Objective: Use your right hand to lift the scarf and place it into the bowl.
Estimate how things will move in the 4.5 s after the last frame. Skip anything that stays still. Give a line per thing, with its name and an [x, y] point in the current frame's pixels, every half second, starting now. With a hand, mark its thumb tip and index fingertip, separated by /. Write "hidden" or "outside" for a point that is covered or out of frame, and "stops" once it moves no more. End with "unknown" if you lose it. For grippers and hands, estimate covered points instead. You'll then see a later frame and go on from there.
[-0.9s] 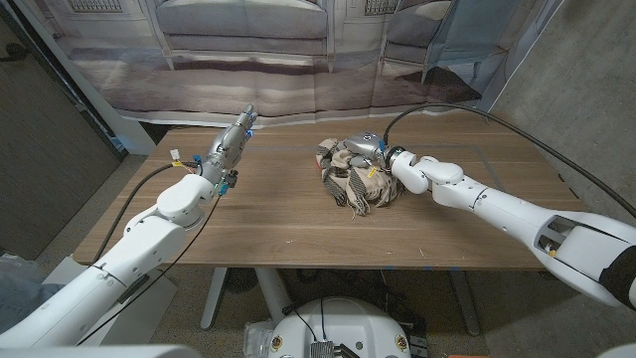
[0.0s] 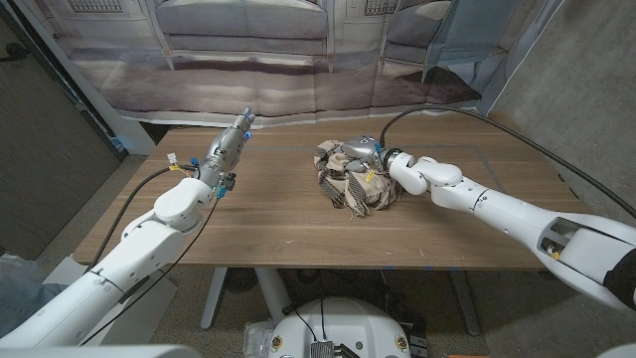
right robot hand: [346, 169]/[329, 156] [344, 169]/[328, 157] [343, 169]/[326, 156] [342, 168]/[325, 154] [342, 167]/[323, 151] [341, 166]/[324, 147] [340, 163]/[327, 141] [341, 158]/[329, 133] [343, 155]/[332, 127] [346, 149]/[335, 121]

